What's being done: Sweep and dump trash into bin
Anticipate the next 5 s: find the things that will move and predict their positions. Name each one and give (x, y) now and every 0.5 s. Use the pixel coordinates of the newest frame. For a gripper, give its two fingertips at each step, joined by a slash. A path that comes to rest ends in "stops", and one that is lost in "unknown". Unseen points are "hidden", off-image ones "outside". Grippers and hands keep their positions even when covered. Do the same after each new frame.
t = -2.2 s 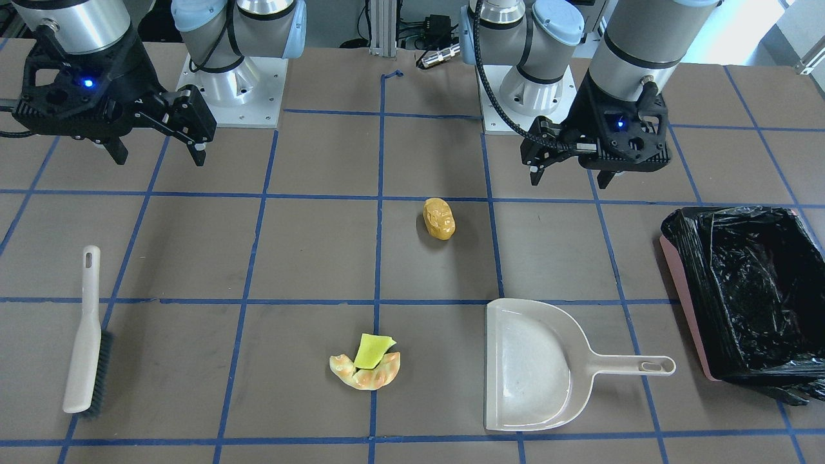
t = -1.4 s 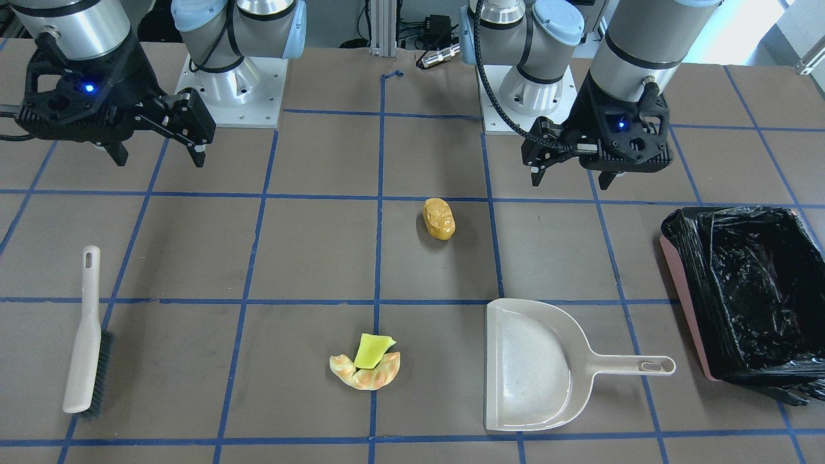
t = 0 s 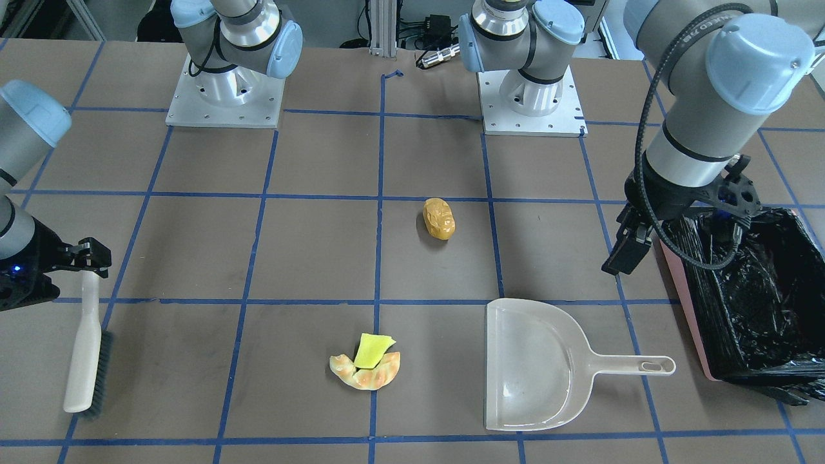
white hand brush: (86, 339) (86, 339) (86, 339) (86, 339) (87, 339) (92, 341) (107, 343) (182, 344) (263, 339) (333, 336) (384, 334)
white dustpan: (549, 365) (549, 365) (549, 365) (549, 365) (549, 365) (549, 365) (548, 366) (544, 374) (524, 371) (509, 369) (506, 370)
yellow sponge piece: (374, 349) (374, 349) (374, 349) (374, 349) (374, 349) (374, 349) (374, 349) (374, 349) (374, 349) (392, 357) (444, 378)
curved croissant: (365, 372) (365, 372) (365, 372) (365, 372) (365, 372) (365, 372) (365, 372) (365, 372) (365, 372) (378, 377) (414, 391)
robot's left gripper: (621, 229)/(609, 274) (626, 290)/(632, 342) (631, 332)/(644, 384) (634, 343)/(648, 395) (631, 346)/(645, 397) (632, 343)/(645, 393) (630, 343)/(642, 390) (626, 364)/(631, 382) (614, 364)/(618, 383) (589, 362)/(592, 381) (586, 363)/(589, 381)
robot's right gripper: (108, 273)/(55, 284) (111, 271)/(63, 283) (120, 267)/(77, 276) (108, 272)/(88, 275) (105, 271)/(87, 275) (102, 271)/(87, 273) (119, 271)/(103, 272) (205, 264)/(190, 263) (309, 261)/(296, 258) (354, 258)/(341, 255) (384, 257)/(372, 254)

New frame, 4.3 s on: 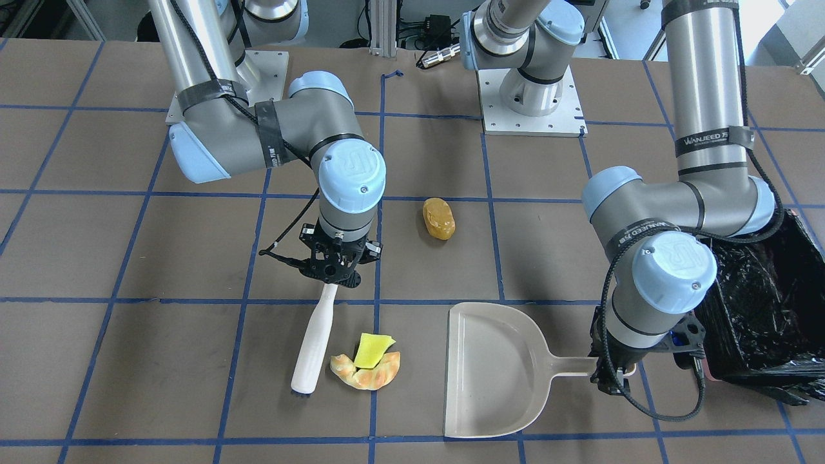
white hand brush: (316, 336) (366, 334) (416, 332) (433, 324) (415, 310) (401, 287) (394, 239) (388, 191) (400, 187) (420, 200) (456, 233)
white dustpan: (511, 369) (507, 370) (503, 371) (505, 367) (512, 358) (516, 342) (514, 305) (512, 269) (513, 259) stops
brown potato: (438, 219) (438, 219) (438, 219) (438, 219) (438, 219) (438, 219) (438, 219) (438, 219) (439, 219) (443, 220) (487, 235)
yellow sponge piece: (374, 349) (426, 371) (479, 392) (509, 400) (516, 392) (521, 377) (519, 340) (516, 302) (517, 291) (518, 288) (516, 281)
curved croissant: (365, 372) (401, 386) (438, 400) (461, 401) (472, 388) (479, 369) (479, 331) (478, 293) (480, 282) (483, 281) (490, 283)
robot's left gripper: (593, 362)/(596, 381) (586, 363)/(590, 381) (585, 363)/(589, 382) (585, 363)/(588, 382) (588, 363)/(591, 382) (607, 352)/(607, 370) (599, 306)/(597, 323) (590, 273)/(588, 289) stops
robot's right gripper: (345, 260)/(332, 257) (371, 255)/(358, 252) (423, 259)/(410, 258) (457, 258)/(445, 261) (439, 248)/(426, 250) (403, 208)/(390, 205) (406, 152)/(396, 145) (434, 139)/(425, 131) (457, 152)/(449, 144) (472, 160)/(461, 155) (497, 177)/(485, 175)

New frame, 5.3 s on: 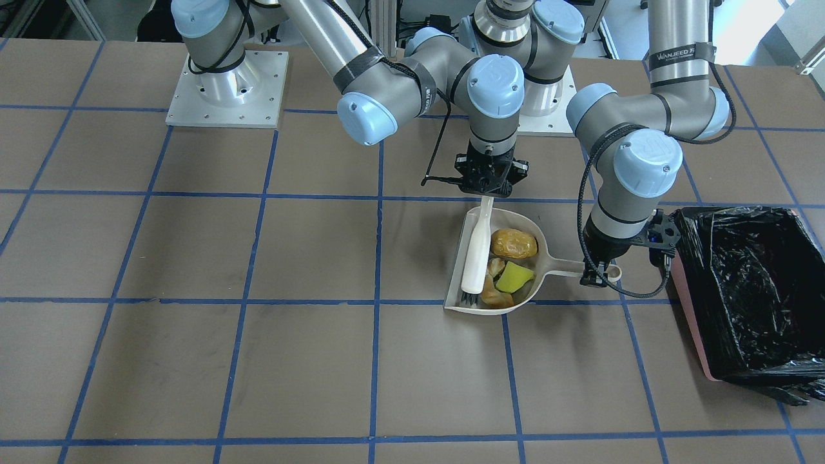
white hand brush: (477, 254) (368, 287) (259, 320) (151, 353) (124, 352) (103, 349) (88, 347) (80, 348) (83, 347) stops
white dustpan: (509, 260) (528, 256) (547, 251) (566, 247) (645, 250) (730, 255) (787, 277) (806, 322) (805, 316) (804, 311) (801, 300)
brown potato: (513, 244) (534, 240) (554, 236) (575, 232) (658, 238) (747, 244) (805, 264) (819, 301) (792, 278) (765, 255) (751, 244)
yellow sponge piece: (514, 277) (533, 275) (551, 272) (570, 270) (654, 273) (742, 277) (802, 297) (821, 336) hidden hidden hidden
curved croissant: (494, 285) (510, 281) (526, 278) (542, 275) (623, 275) (709, 275) (769, 291) (792, 328) (768, 307) (743, 286) (731, 276)
robot's left gripper: (585, 270)/(584, 284) (567, 265)/(565, 280) (563, 258)/(561, 274) (646, 279)/(644, 296) (778, 282)/(777, 297) outside outside outside outside outside outside
robot's right gripper: (496, 187)/(484, 185) (440, 193)/(427, 190) (325, 245)/(311, 242) (199, 281)/(183, 279) (128, 278)/(113, 277) (122, 277)/(106, 276) (120, 277)/(104, 277) (112, 276)/(97, 275) stops

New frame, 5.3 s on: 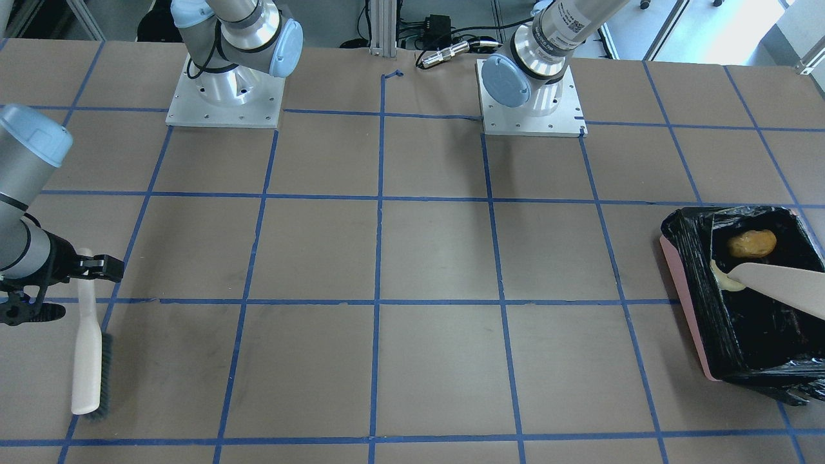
white dustpan: (799, 290) (790, 286) (781, 282) (731, 290) (638, 311) (598, 331) (569, 352) (540, 373) stops
robot's left gripper: outside outside outside outside (773, 326)/(775, 345) (664, 335)/(666, 354) (637, 361)/(640, 380) (623, 370)/(627, 389) (620, 370)/(624, 389) (618, 365)/(622, 383) (619, 363)/(623, 382)
robot's right gripper: (118, 278)/(71, 278) (51, 268)/outside (22, 194)/outside (154, 164)/(79, 158) (222, 159)/(151, 154) (235, 161)/(165, 161) (237, 163)/(168, 164) (235, 162)/(166, 163) (236, 171)/(166, 172) stops

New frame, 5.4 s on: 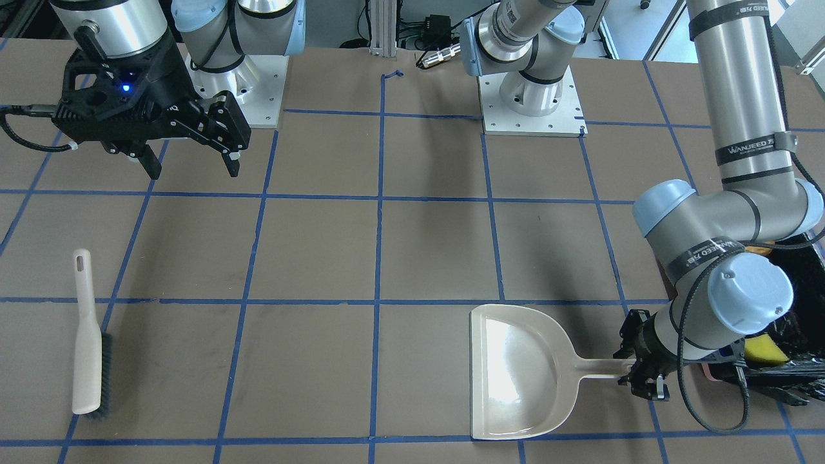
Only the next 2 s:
robot's left gripper: (618, 360)/(622, 383) (624, 356)/(625, 382) (677, 332)/(637, 363) (661, 266)/(609, 282) (618, 223)/(556, 226)

